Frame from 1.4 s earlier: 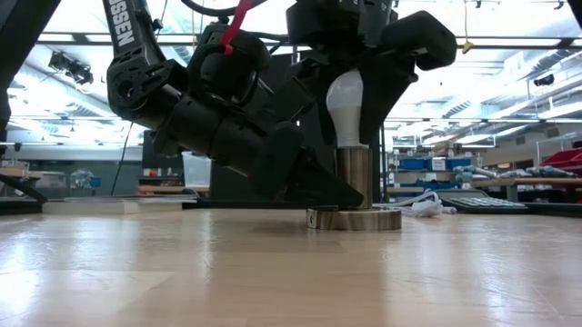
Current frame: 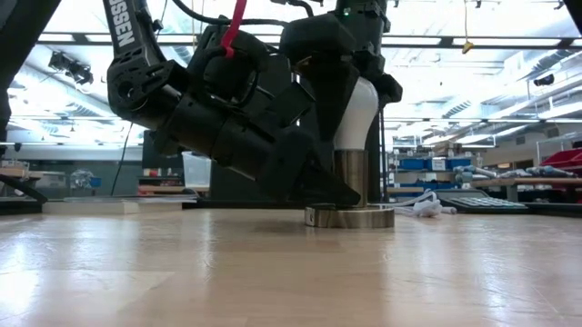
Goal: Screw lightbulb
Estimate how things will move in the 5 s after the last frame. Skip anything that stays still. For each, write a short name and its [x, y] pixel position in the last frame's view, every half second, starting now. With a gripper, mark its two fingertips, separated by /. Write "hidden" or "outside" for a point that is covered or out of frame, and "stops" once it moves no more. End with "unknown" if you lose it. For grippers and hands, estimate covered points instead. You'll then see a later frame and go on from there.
robot's left gripper: [350, 193]/[360, 195] [350, 193]/[360, 195] [352, 190]/[361, 192] [350, 195]/[359, 198] [349, 195]/[359, 198] [349, 195]/[359, 198] [349, 195]/[359, 198] [348, 199]/[358, 200] [351, 201]/[360, 202] [346, 210]/[354, 213] [341, 210]/[351, 214]
robot's right gripper: [323, 141]/[348, 149] [320, 140]/[329, 147] [315, 105]/[319, 119] [315, 96]/[319, 113] [320, 34]/[322, 66] [406, 63]/[395, 70] [409, 125]/[402, 129] [362, 148]/[367, 149] [346, 140]/[350, 144] [360, 137]/[356, 142] [382, 144]/[377, 147]

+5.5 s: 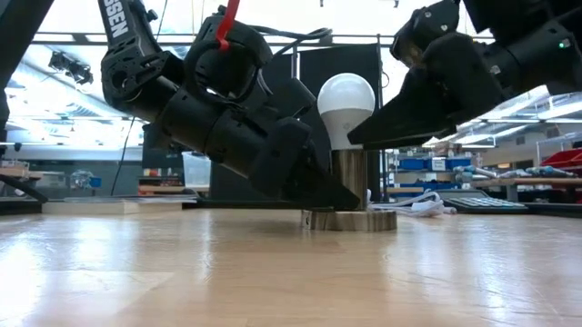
robot's right gripper: [350, 138]/[348, 146] [395, 117]/[372, 138] [363, 151]/[367, 155] [404, 117]/[382, 136] [354, 139]/[356, 146] [405, 99]/[384, 127] [352, 136]/[355, 146] [386, 107]/[373, 132] [362, 144]/[366, 152] [363, 125]/[361, 141] [368, 140]/[372, 149]

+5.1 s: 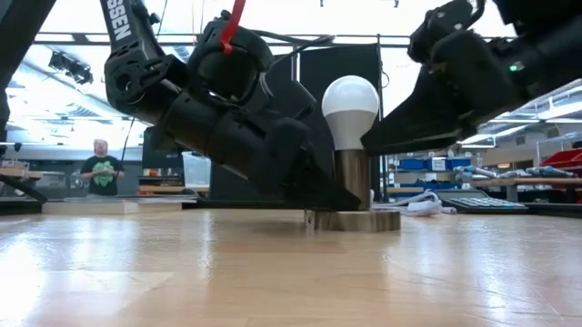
robot's left gripper: [345, 213]/[352, 216] [341, 213]/[349, 216] [337, 212]/[347, 215] [340, 214]/[349, 217] [338, 217]/[347, 219] [339, 217]/[348, 220] [340, 218]/[348, 220] [344, 211]/[352, 213] [346, 206]/[355, 207] [349, 199]/[360, 199] [349, 194]/[361, 194]
robot's right gripper: [361, 143]/[366, 151] [359, 121]/[359, 139] [362, 138]/[368, 148] [346, 138]/[350, 147] [387, 128]/[377, 144] [356, 123]/[357, 135] [344, 127]/[339, 138] [326, 134]/[324, 143] [329, 146]/[328, 155] stops

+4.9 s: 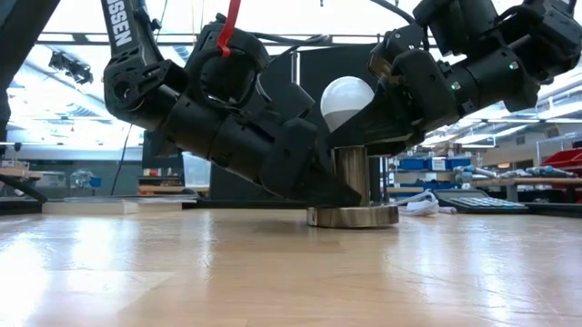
white light bulb: [348, 111] [349, 109] [349, 109] [349, 108] [349, 108] [349, 96] [349, 86] [348, 95] [340, 107] [336, 109] [335, 111]
brushed metal lamp base with socket: [352, 187] [353, 184] [353, 183] [354, 183] [354, 183] [358, 169] [364, 161] [351, 173] [338, 183] stops
robot's left gripper: [349, 196]/[360, 196] [350, 193]/[361, 193] [350, 192]/[362, 192] [350, 192]/[362, 191] [350, 192]/[362, 191] [354, 182]/[366, 179] [359, 172]/[372, 166] [348, 183]/[358, 182] [335, 191]/[346, 192] [333, 194]/[345, 194] [334, 196]/[345, 196]
robot's right gripper: [326, 142]/[327, 153] [326, 142]/[327, 153] [326, 142]/[327, 153] [326, 142]/[327, 153] [326, 142]/[327, 153] [326, 141]/[327, 153] [329, 131]/[328, 151] [346, 161]/[347, 180] [353, 136]/[352, 155] [337, 121]/[336, 138] [361, 115]/[352, 140]

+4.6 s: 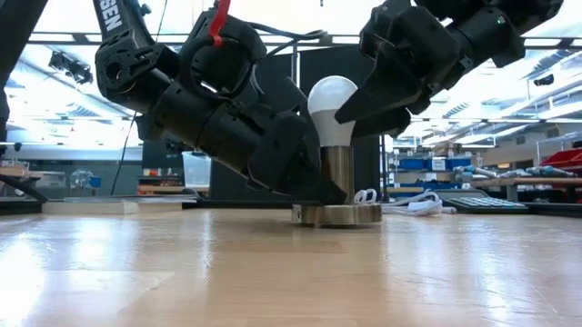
robot's left gripper: [333, 194]/[345, 194] [331, 197]/[343, 197] [332, 199]/[343, 200] [333, 201]/[343, 201] stops
robot's right gripper: [337, 117]/[336, 137] [376, 107]/[360, 138] [369, 120]/[361, 141] [346, 141]/[346, 157] [334, 111]/[332, 134] [384, 108]/[361, 143] [400, 112]/[378, 145] [354, 125]/[351, 139] [362, 104]/[352, 128] [384, 130]/[371, 147] [364, 104]/[352, 128]

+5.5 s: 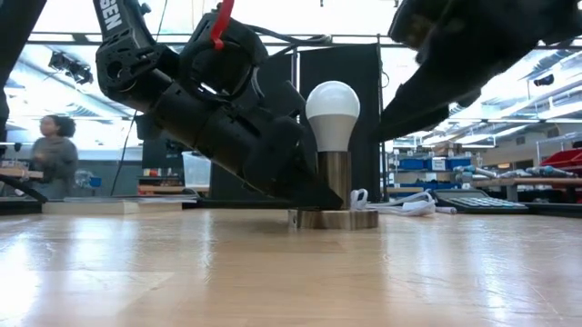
robot's left gripper: [330, 204]/[340, 205] [336, 202]/[344, 202] [331, 201]/[342, 202] [336, 200]/[344, 202] [334, 197]/[347, 200] [297, 171]/[302, 167] [319, 188]/[339, 192] [330, 176]/[345, 179] [338, 171]/[349, 172] stops
robot's right gripper: [384, 119]/[372, 138] [355, 106]/[345, 126] [389, 115]/[369, 139] [370, 122]/[364, 139] [375, 126]/[367, 142] [403, 125]/[393, 145] [367, 113]/[370, 136] [356, 103]/[360, 127] [333, 114]/[341, 131] [339, 120]/[344, 134] [320, 127]/[326, 137]

